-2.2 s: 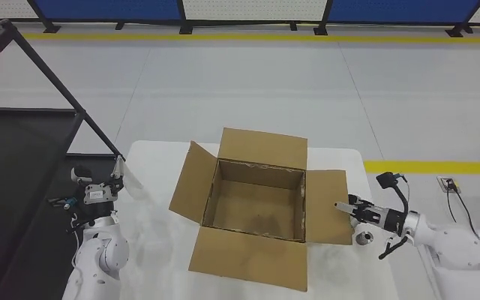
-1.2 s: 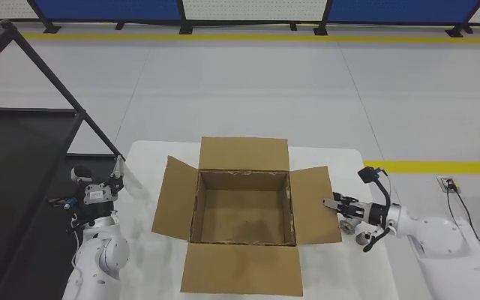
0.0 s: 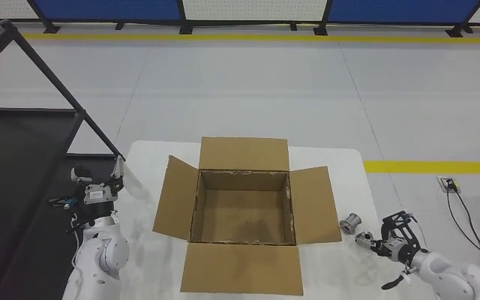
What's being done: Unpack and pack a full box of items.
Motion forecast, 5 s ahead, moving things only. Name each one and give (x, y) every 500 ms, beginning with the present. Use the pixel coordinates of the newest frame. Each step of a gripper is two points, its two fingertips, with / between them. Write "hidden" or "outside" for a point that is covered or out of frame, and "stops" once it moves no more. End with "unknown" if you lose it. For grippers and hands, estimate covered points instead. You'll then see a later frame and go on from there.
small metal cylinder: (365, 238) (364, 238) (371, 216) (368, 198) (323, 200) (278, 202) (240, 204) (231, 203) (232, 209) stops
robot's right gripper: (356, 242)/(385, 229) (354, 242)/(374, 233) (367, 224)/(373, 222) (356, 197)/(364, 191) (275, 209)/(282, 200) (231, 204)/(238, 196) (231, 204)/(238, 196) (220, 199)/(227, 191) (225, 211)/(231, 205) (212, 220)/(236, 194) (208, 215)/(237, 185)

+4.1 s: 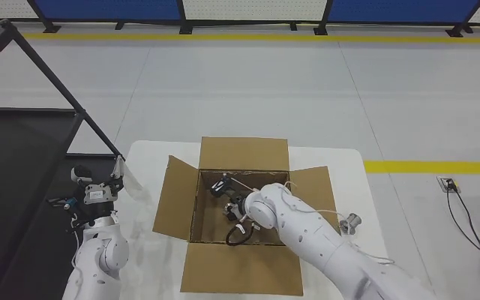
flanged metal spool: (350, 223) (350, 223) (350, 223) (350, 223) (350, 223) (350, 223) (350, 223) (350, 223) (350, 223) (363, 199) (316, 192)
robot's right gripper: (223, 214)/(233, 205) (210, 218)/(233, 192) (211, 207)/(246, 178) (284, 205)/(327, 178) (375, 225)/(404, 207) (359, 229)/(381, 213) (347, 238)/(367, 215) (348, 240)/(367, 212) (343, 232)/(362, 209) (354, 204)/(366, 193) (305, 203)/(320, 183)

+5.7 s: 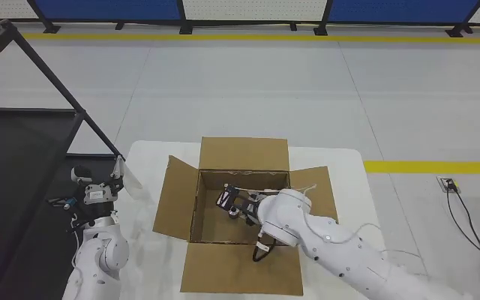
strip of clear tape: (132, 180) (132, 180) (132, 180) (132, 180) (133, 180) (138, 184) (150, 194) (157, 203) (163, 207) (154, 202) (141, 198)
robot's left gripper: (75, 169)/(123, 160) (75, 169)/(123, 160) (75, 169)/(123, 160) (75, 169)/(123, 160) (75, 169)/(123, 160) (82, 168)/(131, 165) (98, 174)/(145, 183) (106, 177)/(153, 191) (116, 178)/(161, 197) (105, 174)/(153, 189) (83, 174)/(133, 181)
robot's right gripper: (243, 216)/(253, 197) (250, 216)/(259, 198) (249, 221)/(258, 201) (240, 231)/(258, 192) (243, 237)/(269, 191) (248, 228)/(277, 185) (325, 187)/(337, 171) (341, 173)/(354, 174) (327, 183)/(334, 188) (316, 193)/(314, 191) (278, 202)/(277, 193)

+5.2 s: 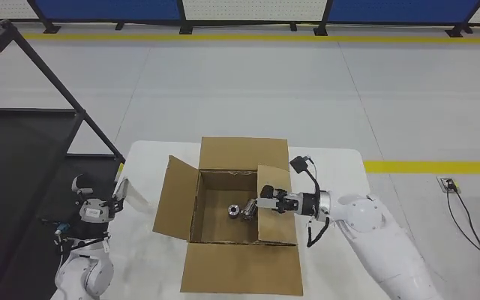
strip of clear tape: (137, 198) (144, 204) (152, 204) (162, 203) (177, 199) (194, 199) (205, 200) (204, 199) (198, 197) stops
robot's left gripper: (78, 176)/(129, 182) (90, 179)/(139, 188) (101, 178)/(148, 191) (109, 177)/(156, 193) (126, 173)/(172, 194) (158, 167)/(200, 194) (178, 167)/(217, 198) (173, 166)/(214, 194) (155, 162)/(199, 187) (157, 166)/(200, 190) (165, 169)/(207, 195)
robot's right gripper: (257, 203)/(263, 194) (240, 210)/(254, 199) (237, 213)/(254, 200) (249, 206)/(257, 189) (258, 211)/(262, 193) (253, 230)/(247, 203) (228, 252)/(224, 219) (204, 248)/(212, 223) (204, 249)/(217, 220) (208, 246)/(213, 210) (201, 247)/(211, 221)

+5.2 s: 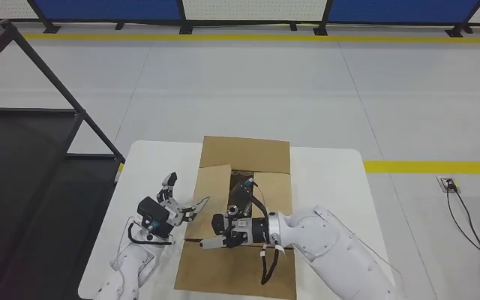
strip of clear tape: (197, 200) (195, 201) (193, 201) (192, 202) (192, 202) (190, 201) (184, 201) (178, 200) (167, 194) (143, 186) (127, 185)
robot's left gripper: (170, 171)/(210, 200) (190, 181)/(202, 189) (103, 161)/(127, 165) (120, 200)/(144, 212) (138, 204)/(153, 207) (156, 211)/(155, 206) (167, 215)/(166, 210) (169, 208)/(169, 208) (150, 201)/(149, 201) (103, 186)/(103, 186) (103, 188)/(103, 188)
robot's right gripper: (202, 246)/(214, 222) (207, 246)/(218, 222) (209, 242)/(219, 219) (210, 240)/(220, 218) (208, 239)/(220, 218) (210, 239)/(221, 218) (211, 239)/(221, 218) (212, 240)/(222, 218) (209, 242)/(220, 221) (206, 235)/(219, 217) (206, 226)/(223, 214)

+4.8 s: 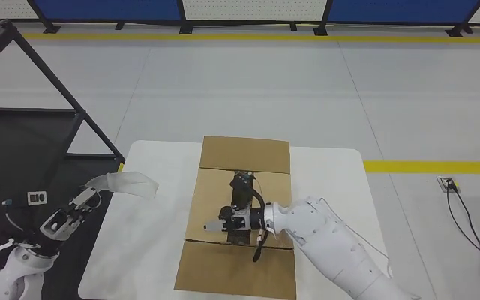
cardboard box: (240, 212) (240, 212) (240, 212) (240, 211) (240, 208) (240, 204) (240, 202) (240, 202) (240, 202) (240, 205) (239, 208)
strip of clear tape: (123, 184) (134, 186) (138, 182) (142, 179) (141, 180) (140, 181) (145, 190) (167, 187) (154, 190) (152, 190) (149, 191)
robot's left gripper: (94, 188)/(94, 188) (108, 187)/(108, 187) (110, 183)/(110, 183) (117, 175)/(117, 175) (116, 173)/(116, 173) (113, 176)/(112, 176) (120, 187)/(119, 187) (138, 189)/(138, 189) (123, 187)/(123, 187) (110, 189)/(110, 189) (116, 189)/(116, 189)
robot's right gripper: (205, 228)/(221, 214) (210, 227)/(223, 211) (249, 279)/(248, 233) (317, 298)/(318, 261) outside/(288, 272) (287, 288)/(276, 243) (265, 223)/(271, 205) (262, 206)/(270, 194) (284, 150)/(295, 156) (281, 148)/(289, 159) (287, 145)/(286, 150)

